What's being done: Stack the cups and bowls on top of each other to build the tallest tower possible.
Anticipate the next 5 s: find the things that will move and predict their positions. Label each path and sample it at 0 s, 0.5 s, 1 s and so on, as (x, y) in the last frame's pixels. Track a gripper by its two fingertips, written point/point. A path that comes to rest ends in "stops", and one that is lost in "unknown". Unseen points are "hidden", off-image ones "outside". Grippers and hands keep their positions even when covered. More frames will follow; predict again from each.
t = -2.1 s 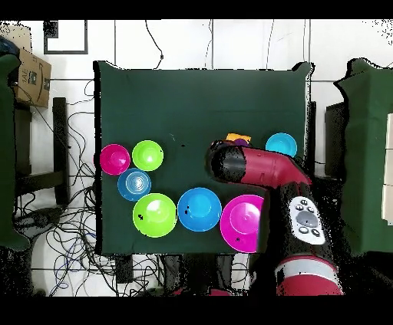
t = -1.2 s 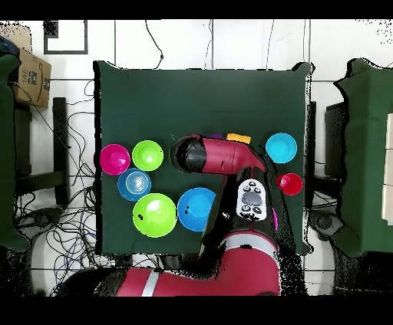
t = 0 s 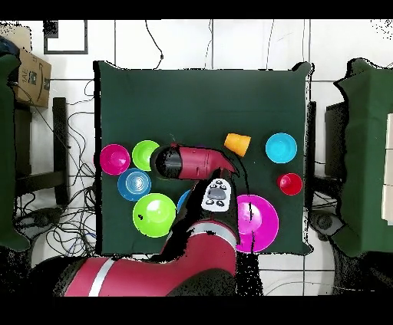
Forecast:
gripper: (191, 152)/(191, 152) (193, 154)/(193, 154) (196, 151)/(196, 151) (200, 147)/(200, 147) (203, 145)/(203, 145) (201, 143)/(206, 146) (202, 140)/(211, 145) (202, 140)/(212, 145) (206, 140)/(215, 146) (216, 136)/(225, 143) (218, 131)/(228, 138)

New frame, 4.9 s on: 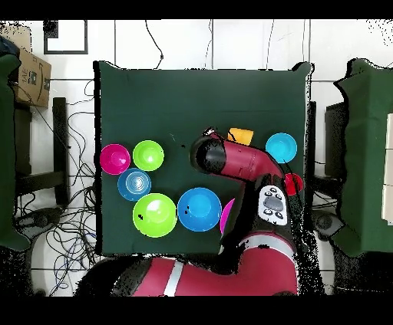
gripper: (218, 133)/(228, 139) (215, 127)/(225, 134) (211, 125)/(221, 132) (192, 131)/(203, 137) (178, 130)/(189, 136) (190, 124)/(201, 130) (205, 116)/(217, 124) (238, 113)/(249, 123) (253, 118)/(263, 128) (244, 120)/(254, 130) (229, 121)/(240, 130)

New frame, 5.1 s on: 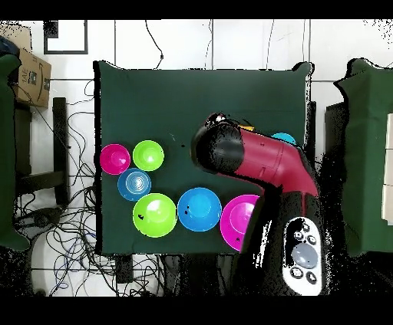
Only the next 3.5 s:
gripper: (227, 121)/(239, 130) (197, 126)/(209, 133) (180, 138)/(191, 144) (182, 144)/(193, 151) (180, 146)/(191, 152) (187, 136)/(198, 143) (188, 125)/(199, 132) (184, 117)/(196, 124)

